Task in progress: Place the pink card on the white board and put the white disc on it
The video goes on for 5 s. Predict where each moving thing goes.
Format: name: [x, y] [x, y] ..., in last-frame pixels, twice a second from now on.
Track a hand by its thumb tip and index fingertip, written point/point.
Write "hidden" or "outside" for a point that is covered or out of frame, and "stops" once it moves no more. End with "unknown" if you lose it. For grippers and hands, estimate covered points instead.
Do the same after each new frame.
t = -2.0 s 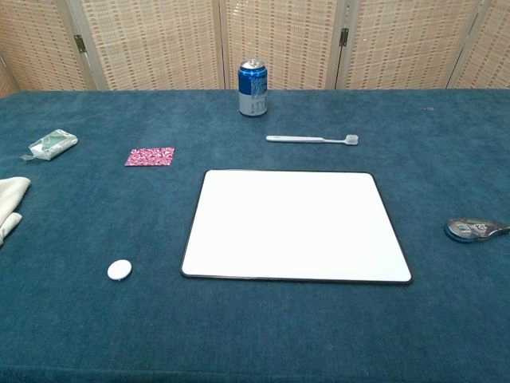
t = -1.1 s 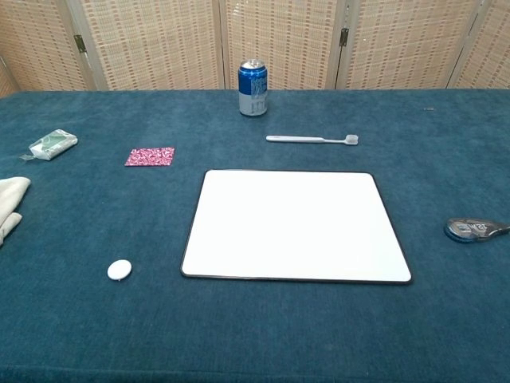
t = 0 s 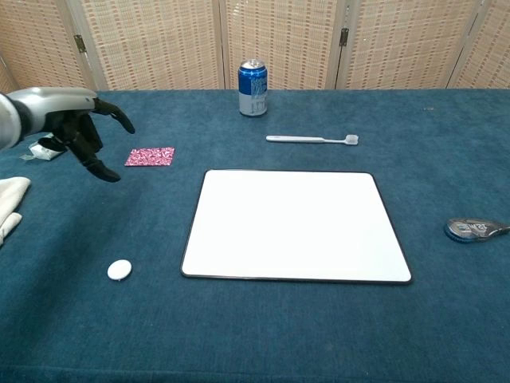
pink patterned card: [150, 156] [150, 156] [150, 156] [150, 156] [150, 157] [149, 158] [148, 157] [159, 156] [186, 164] [250, 215] [293, 223]
five-fingered robot hand: [118, 178]/[133, 132] [133, 159]/[137, 122] [159, 168]/[164, 141] [161, 167]/[167, 141] [151, 170]/[157, 145] [151, 170]/[154, 148] [149, 167]/[152, 147] [158, 168]/[162, 146] [185, 180]/[188, 151] [250, 232]/[252, 198] [294, 240]/[296, 205]

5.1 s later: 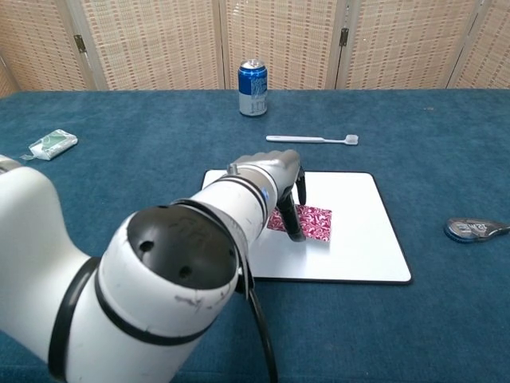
pink patterned card: [300, 222] [287, 219] stops
white disc: hidden hidden [120, 270] [120, 270] [120, 270] [120, 270] [120, 268] [120, 268] [118, 268] [124, 255] [170, 226]
five-fingered robot hand: [301, 239]/[303, 203] [288, 229]/[293, 191] [242, 243]/[252, 201] [162, 263]/[174, 219] [131, 278]/[145, 235] [125, 283]/[135, 247] [119, 282]/[126, 252] [121, 283]/[126, 256] [121, 284]/[123, 257] [129, 272]/[128, 243] [174, 243]/[172, 214]

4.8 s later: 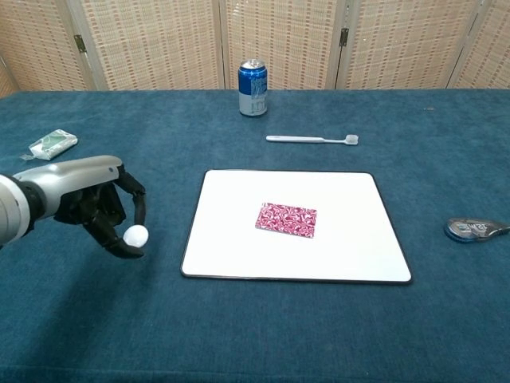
white disc: [135, 236] [221, 210] [282, 216] [306, 207] [305, 207] [306, 211] [303, 212] [294, 214] [289, 216] stops
five-fingered robot hand: [141, 253]/[139, 224] [224, 228]/[223, 198] [284, 232]/[283, 206] [307, 221]/[307, 196] [306, 221]/[306, 196] [308, 224]/[307, 201] [305, 225]/[304, 203] [294, 223]/[296, 205] [291, 217]/[300, 198] [271, 194]/[292, 158] [152, 172]/[198, 102]

